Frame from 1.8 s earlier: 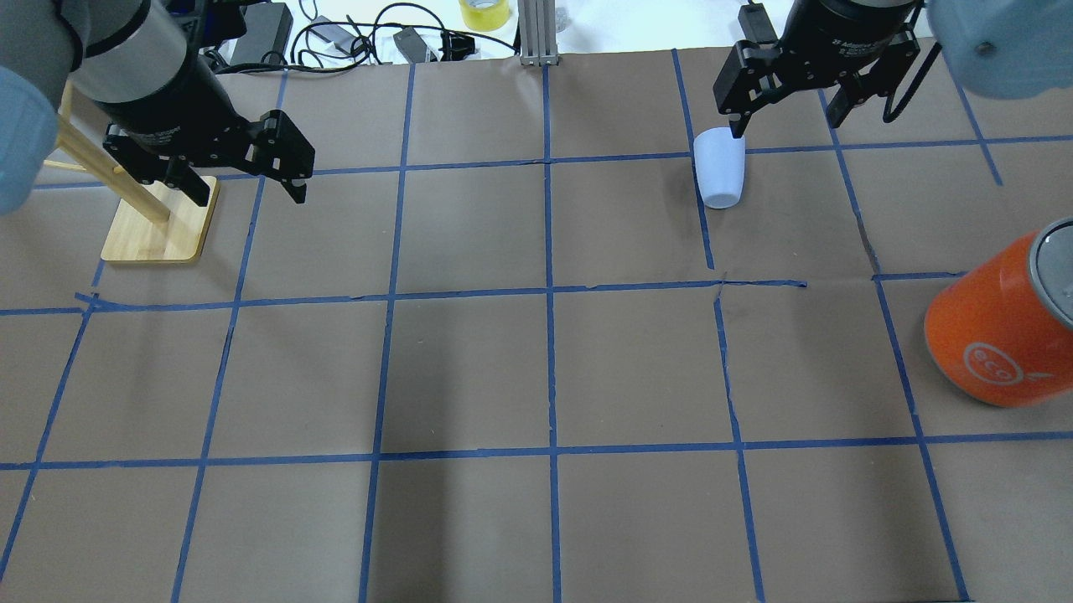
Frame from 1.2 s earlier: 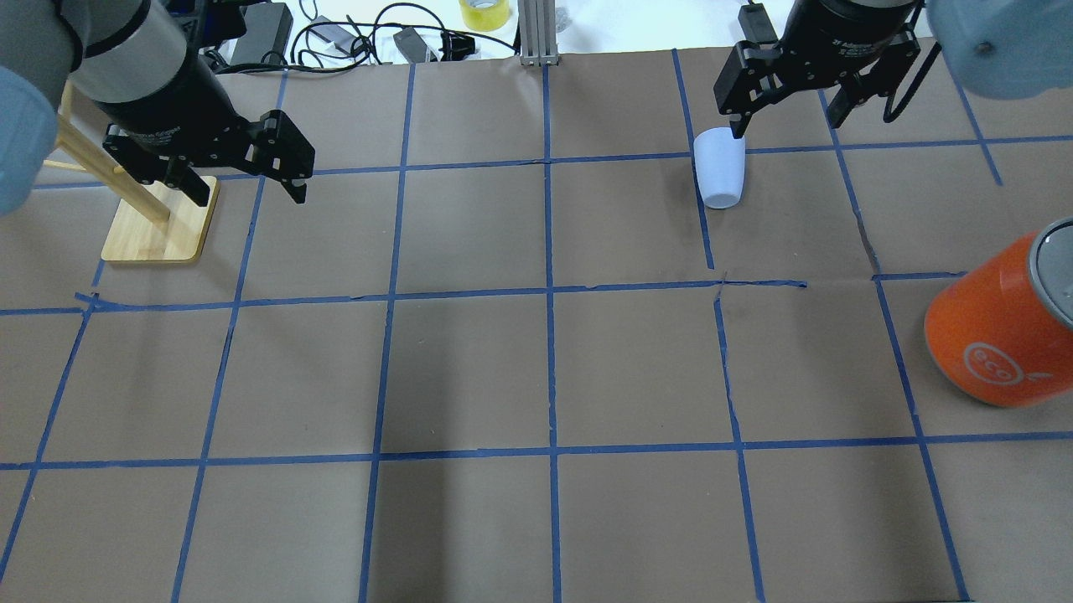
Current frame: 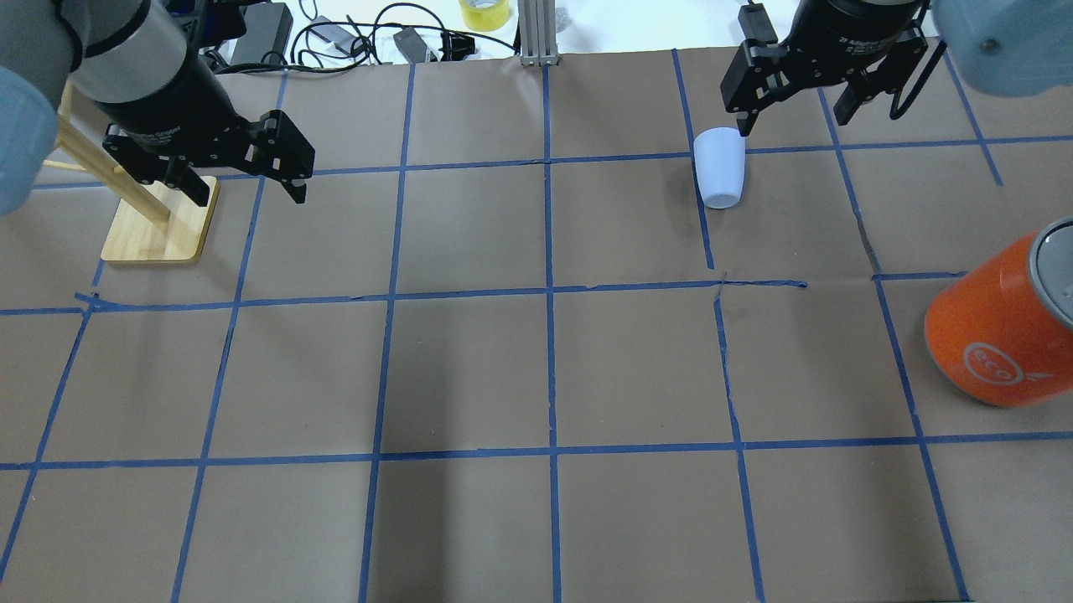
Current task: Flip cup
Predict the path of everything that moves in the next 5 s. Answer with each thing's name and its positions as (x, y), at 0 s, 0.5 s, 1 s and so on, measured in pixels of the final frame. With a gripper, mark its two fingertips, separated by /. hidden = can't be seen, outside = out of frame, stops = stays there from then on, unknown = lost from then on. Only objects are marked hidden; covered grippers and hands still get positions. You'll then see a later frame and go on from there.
pale blue cup: (719, 168) (719, 168) (719, 168) (719, 168) (720, 167) (721, 166) (667, 165) (569, 188) (527, 216) (524, 237) (519, 252)
robot's right gripper: (746, 126)/(836, 117) (735, 102)/(815, 96) (715, 121)/(779, 117) (701, 153)/(758, 151) (695, 166)/(749, 164) (698, 168)/(743, 167) (646, 160)/(691, 152) (541, 200)/(579, 173) (508, 234)/(525, 192) (516, 256)/(515, 211) (516, 275)/(512, 230)

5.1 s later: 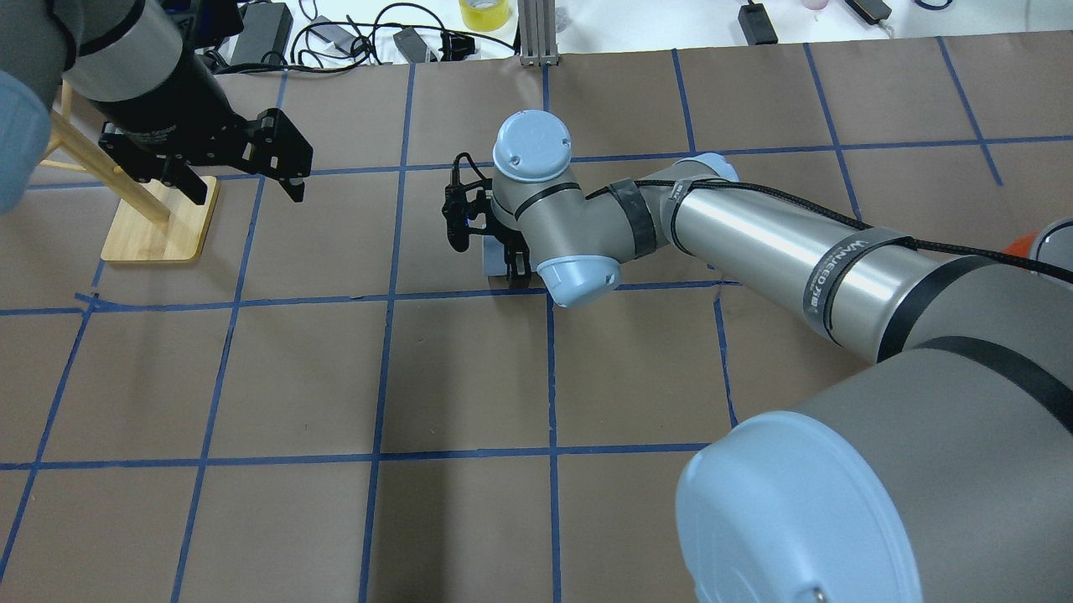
pale blue cup: (518, 255) (515, 253) (515, 253) (515, 253) (515, 253) (515, 253) (515, 253) (515, 253) (515, 253) (520, 249) (506, 231)
robot's left gripper: (208, 197)/(297, 194) (208, 198)/(297, 194) (208, 198)/(297, 194) (237, 210)/(320, 202) (327, 232)/(390, 211) (411, 213)/(455, 184) (451, 218)/(484, 185) (470, 251)/(501, 219) (493, 252)/(521, 216) (507, 234)/(521, 215) (511, 210)/(513, 208)
robot's right gripper: (515, 276)/(511, 232) (514, 278)/(510, 225) (531, 239)/(530, 179) (662, 171)/(688, 103) (773, 160)/(838, 112) (789, 156)/(863, 119) (789, 158)/(863, 121) (788, 159)/(863, 122) (782, 147)/(869, 132) (778, 141)/(871, 150) (778, 142)/(870, 153)

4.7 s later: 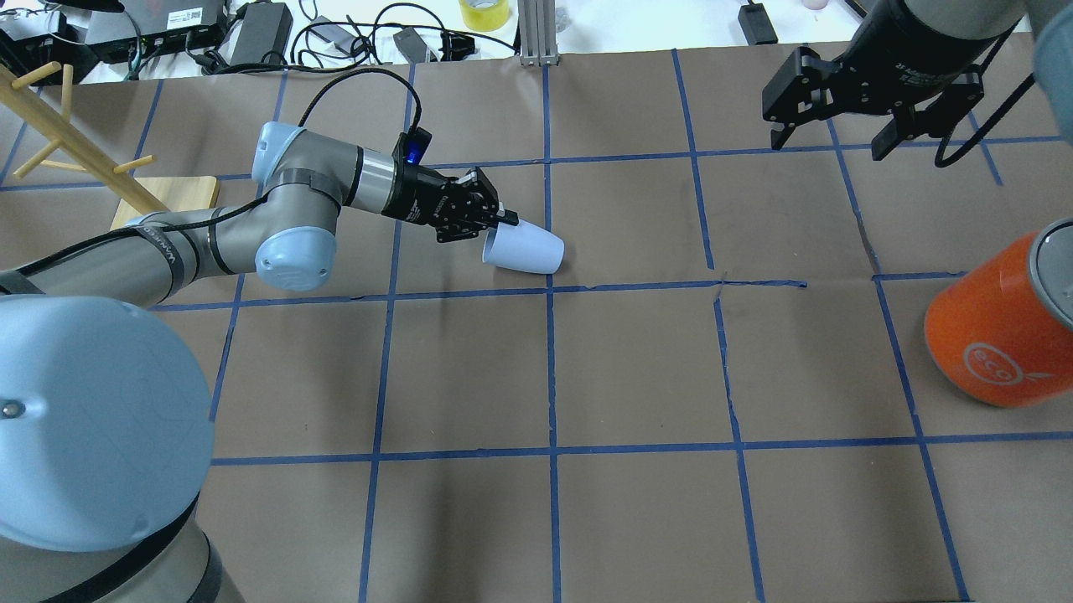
pale blue cup: (521, 248) (497, 221) (473, 193) (363, 193) (305, 181) (306, 178) (314, 188) stops
robot's left gripper: (512, 222)/(516, 217) (507, 198)/(509, 196) (465, 159)/(467, 157) (368, 171)/(371, 170) (322, 161)/(324, 161) (328, 170)/(331, 170) (330, 176)/(332, 176) (313, 167)/(337, 169) (269, 158)/(335, 162) (254, 163)/(336, 169) (212, 173)/(306, 177)

